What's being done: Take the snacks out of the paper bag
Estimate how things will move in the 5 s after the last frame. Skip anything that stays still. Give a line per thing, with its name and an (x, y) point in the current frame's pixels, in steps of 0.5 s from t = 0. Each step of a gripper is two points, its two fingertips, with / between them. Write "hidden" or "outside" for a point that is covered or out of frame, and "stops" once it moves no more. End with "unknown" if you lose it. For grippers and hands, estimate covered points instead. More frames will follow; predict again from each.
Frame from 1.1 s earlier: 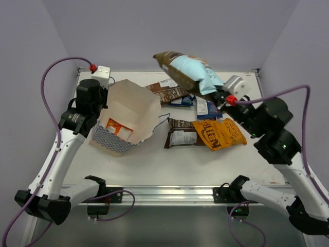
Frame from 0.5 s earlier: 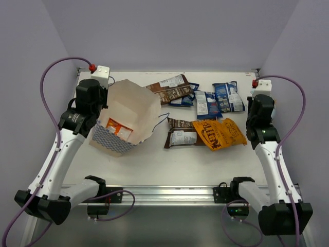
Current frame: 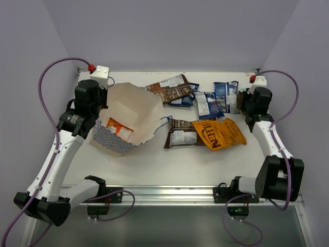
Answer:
checkered paper bag: (126, 119) (127, 120) (131, 122) (132, 128) (131, 136) (131, 138) (131, 136) (130, 133) (129, 131) (129, 127) (125, 122)
light blue and brown chip bag: (249, 101) (245, 98) (242, 102) (241, 106) stops
small orange snack packet: (118, 132) (119, 132) (120, 133) (121, 135) (120, 138) (117, 140) (118, 141) (119, 138) (118, 134) (119, 134) (122, 127)
blue snack bag with pale stripe: (226, 97) (219, 94) stops
dark blue snack bag: (209, 105) (201, 101) stops
robot's left gripper: (101, 94)/(101, 94) (100, 94)/(100, 94) (106, 95)/(106, 95) (116, 96)/(116, 96) (120, 100)/(120, 100) (120, 104)/(120, 104) (121, 106)/(121, 106) (118, 103)/(118, 103) (124, 105)/(124, 105) (124, 105)/(124, 105) (109, 100)/(109, 100)
robot's right gripper: (244, 100)/(244, 100) (234, 94)/(239, 94) (227, 96)/(247, 97) (151, 142)/(161, 124) (135, 168)/(140, 148) (126, 141)/(140, 128) (120, 138)/(135, 130) (118, 143)/(132, 133) (117, 142)/(128, 132) (121, 137)/(122, 136) (130, 131)/(131, 130)

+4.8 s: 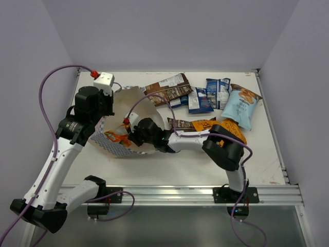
checkered paper bag: (127, 123) (121, 120) (113, 116) (107, 116) (104, 98) (102, 80) (103, 77) stops
small orange snack packet: (120, 136) (133, 109) (168, 93) (160, 129) (153, 135) stops
robot's left gripper: (112, 101)/(112, 101) (106, 99)/(106, 99) (92, 100)/(92, 100) (86, 101)/(86, 101) (76, 88)/(76, 88) (71, 75)/(84, 69) (66, 71)/(82, 63) (70, 80)/(93, 78) (52, 100)/(80, 98) (60, 101)/(86, 99) (62, 101)/(88, 99)
robot's right gripper: (129, 138)/(129, 137) (136, 109)/(137, 108) (186, 95)/(187, 94) (167, 128)/(168, 127) (153, 132)/(164, 117) (175, 125)/(190, 108) (182, 126)/(198, 110) (226, 109)/(250, 104) (274, 119)/(297, 120) (290, 125)/(313, 127) (290, 125)/(312, 126)

